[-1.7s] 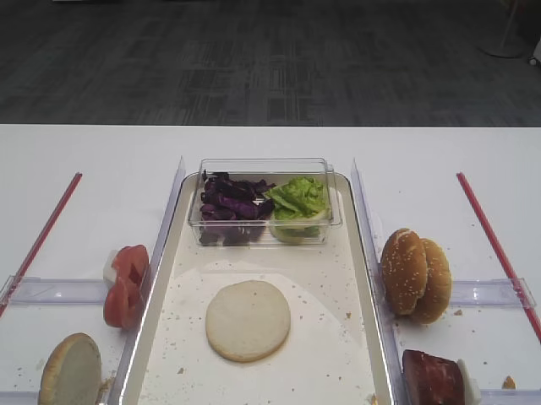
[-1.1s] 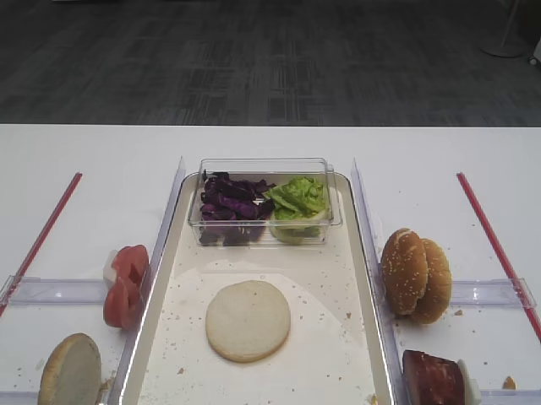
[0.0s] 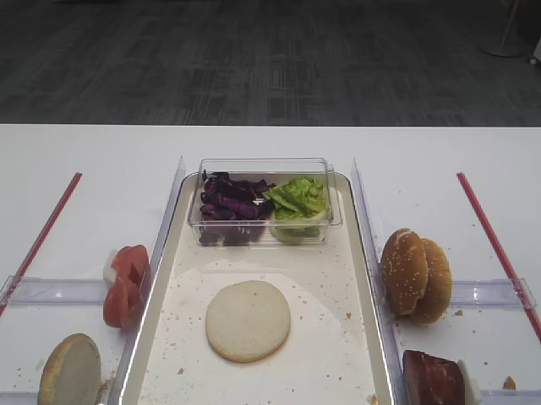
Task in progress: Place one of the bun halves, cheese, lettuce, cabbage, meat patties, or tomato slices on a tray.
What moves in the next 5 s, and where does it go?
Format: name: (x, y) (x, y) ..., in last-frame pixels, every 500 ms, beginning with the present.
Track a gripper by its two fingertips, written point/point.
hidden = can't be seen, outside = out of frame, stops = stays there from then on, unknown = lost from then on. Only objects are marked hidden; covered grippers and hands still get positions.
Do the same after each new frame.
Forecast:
black robot gripper: outside outside outside (423, 160)/(467, 162) (360, 168)/(401, 164) (305, 176)/(342, 168) (290, 184)/(322, 175) (282, 191)/(308, 184) (284, 199)/(304, 193) (286, 206)/(299, 201) (291, 204)/(296, 202)

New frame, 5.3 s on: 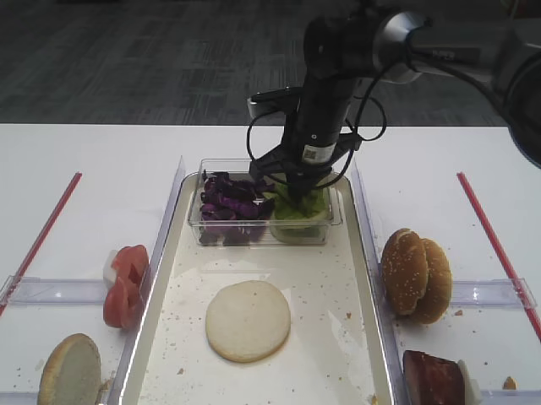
green lettuce leaf: (298, 195) (302, 178) (298, 154) (291, 145) (275, 147) (254, 190) (261, 241) (262, 270) (257, 290) (251, 309) (246, 312)
black robot gripper: (295, 202)/(299, 200) (296, 167)/(300, 165) (293, 142)/(297, 140) (286, 133)/(291, 131) (272, 133)/(277, 132) (249, 173)/(255, 171) (254, 225)/(260, 224) (254, 256)/(260, 255) (249, 277)/(254, 276) (242, 297)/(248, 296) (235, 301)/(241, 299)

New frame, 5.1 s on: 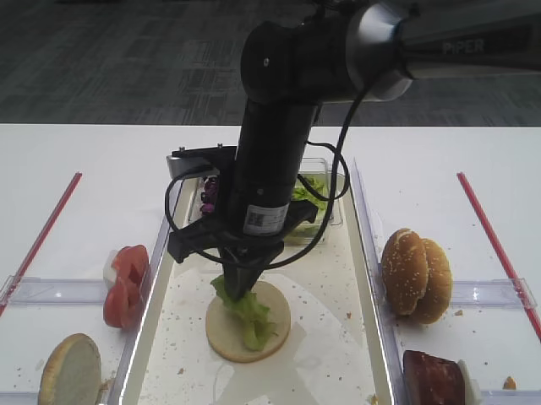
green lettuce leaf: (245, 312) (235, 327) stops
black robot gripper: (233, 300)/(239, 299) (230, 303)/(254, 293) (217, 309)/(270, 285) (209, 291)/(273, 259) (215, 257)/(275, 224) (262, 212)/(317, 185) (344, 164)/(397, 150) (398, 153)/(453, 142) (452, 142)/(509, 135) outside outside

